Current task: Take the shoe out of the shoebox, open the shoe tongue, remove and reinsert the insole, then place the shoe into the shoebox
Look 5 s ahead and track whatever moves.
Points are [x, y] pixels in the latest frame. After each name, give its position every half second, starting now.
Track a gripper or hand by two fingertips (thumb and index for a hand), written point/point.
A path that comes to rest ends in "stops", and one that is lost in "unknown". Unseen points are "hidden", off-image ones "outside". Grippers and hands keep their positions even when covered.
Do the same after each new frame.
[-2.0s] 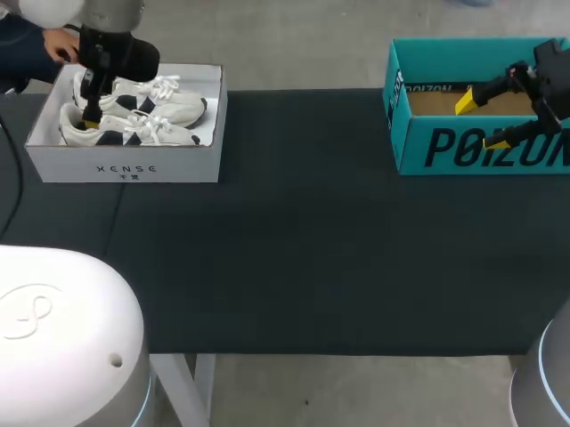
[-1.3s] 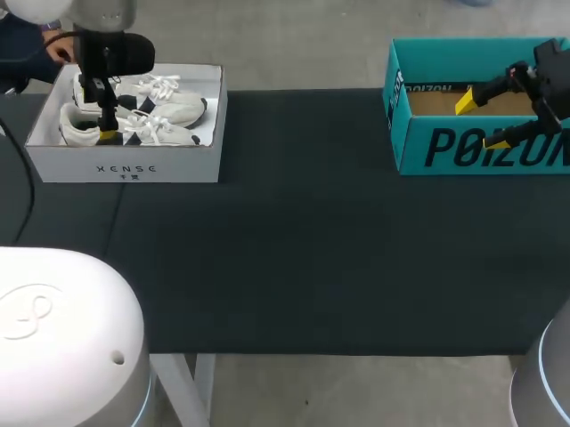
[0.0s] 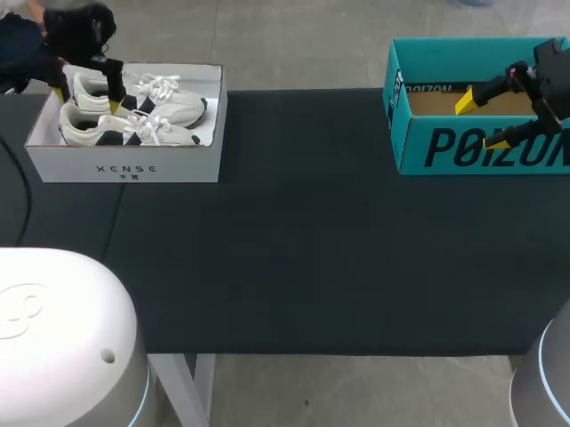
left gripper: [114, 114]/[63, 101] [97, 104]/[45, 96] [81, 99]/[30, 93] [75, 102]/[28, 93] [82, 109]/[38, 103] [88, 118]/[44, 112] [93, 126]/[50, 119] [92, 129]/[52, 123] [90, 131]/[57, 128] [86, 132]/[61, 130] [82, 132]/[58, 131]

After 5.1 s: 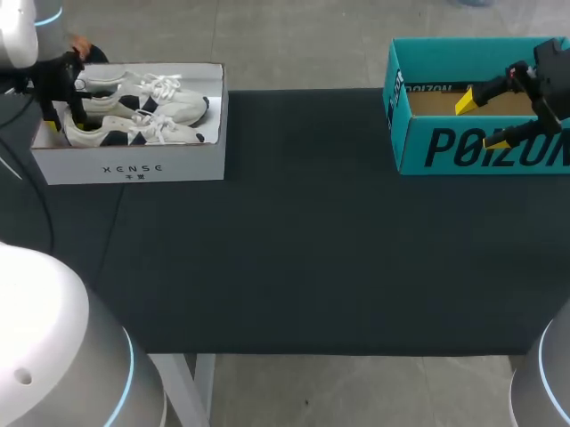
white sneaker with black logo: [134, 133] [134, 131] [130, 121] [122, 102] [117, 77] [121, 68] [126, 80] [144, 96] [202, 116] [250, 149] [272, 188]
left gripper: [81, 132]/[58, 132] [78, 130]/[61, 131] [74, 117]/[57, 119] [65, 88]/[47, 92] [68, 52]/[51, 52] [92, 23]/[82, 18] [100, 32]/[92, 25] [118, 42]/[112, 35] [182, 61]/[178, 52] [232, 95]/[230, 86] [261, 139]/[259, 129]

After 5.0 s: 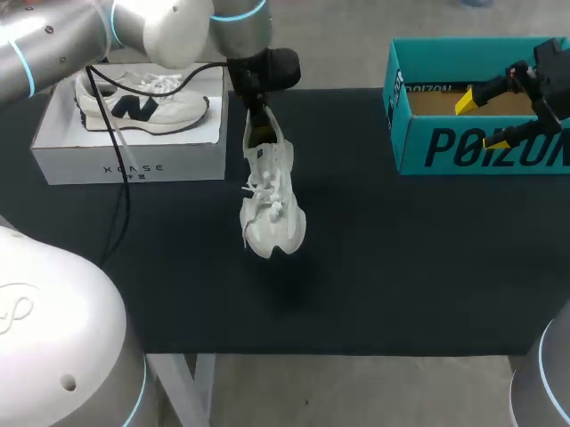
white sneaker with black logo: [272, 188] [304, 217] [312, 219] [327, 211] [351, 195] [345, 191] [349, 192] [336, 212] [315, 230] [316, 235] [316, 235]
left gripper: [261, 139]/[259, 129] [293, 167]/[290, 156] [303, 170]/[301, 160] [312, 165]/[308, 156] [316, 156]/[307, 148] [307, 152]/[297, 146] [297, 159]/[278, 152] [277, 190]/[254, 188] [259, 214]/[234, 213] [261, 227]/[236, 227] [262, 232]/[234, 233]

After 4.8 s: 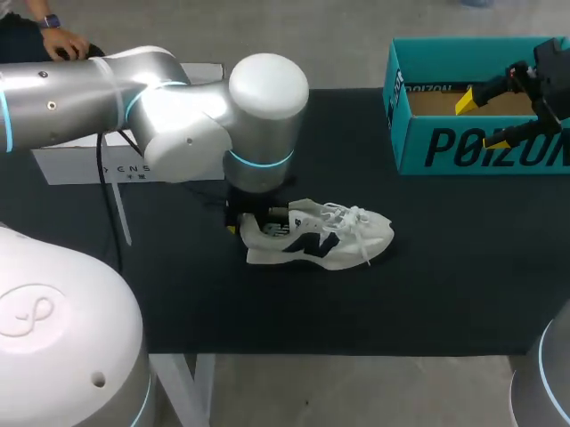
left gripper: [260, 232]/[236, 233] [265, 232]/[232, 233] [265, 221]/[211, 213] [248, 201]/[200, 184] [232, 190]/[206, 166] [222, 190]/[207, 167] [225, 193]/[210, 166] [216, 199]/[204, 170] [209, 204]/[200, 174] [208, 206]/[198, 177] [208, 211]/[202, 182]

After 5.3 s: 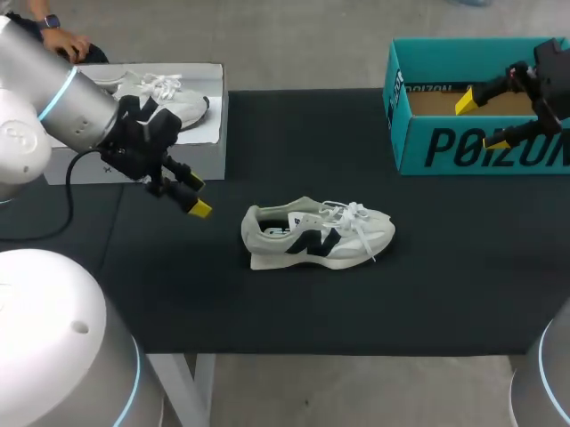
left gripper: [208, 213]/[204, 185] [208, 218]/[203, 190] [219, 211]/[214, 175] [219, 213]/[217, 177] [219, 215]/[220, 179] [219, 215]/[220, 180] [219, 214]/[220, 179] [219, 214]/[220, 179] [221, 231]/[219, 192] [222, 244]/[219, 203] [228, 244]/[226, 205]
human hand with wristwatch: [63, 61]/[72, 62] [64, 62]/[72, 62] [64, 62]/[72, 62] [64, 62]/[72, 62] [64, 62]/[72, 62] [64, 62]/[72, 62] [64, 62]/[72, 62] [64, 62]/[72, 62] [57, 60]/[70, 63] [52, 58]/[68, 63] outside

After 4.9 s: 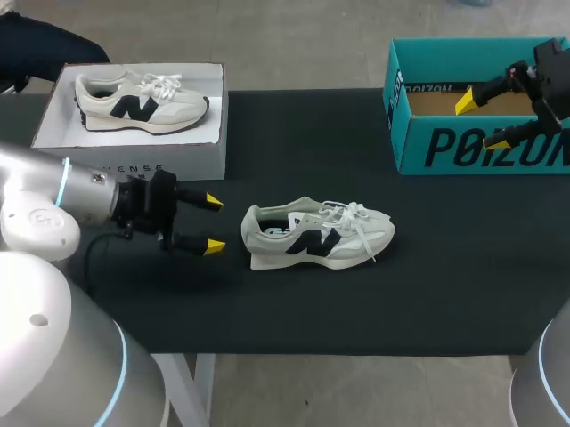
white sneaker with black logo: [317, 235] [317, 235] [317, 235] [317, 235] [318, 236] [318, 235] [312, 233] [305, 227] [305, 225] [307, 227] [308, 229]
left gripper: [225, 244]/[224, 205] [239, 244]/[236, 207] [250, 248]/[248, 212] [256, 257]/[252, 219] [268, 258]/[264, 222] [270, 261]/[265, 227] [262, 258]/[260, 229] [252, 246]/[255, 218] [253, 242]/[256, 214] [254, 245]/[257, 217] [256, 247]/[258, 220]

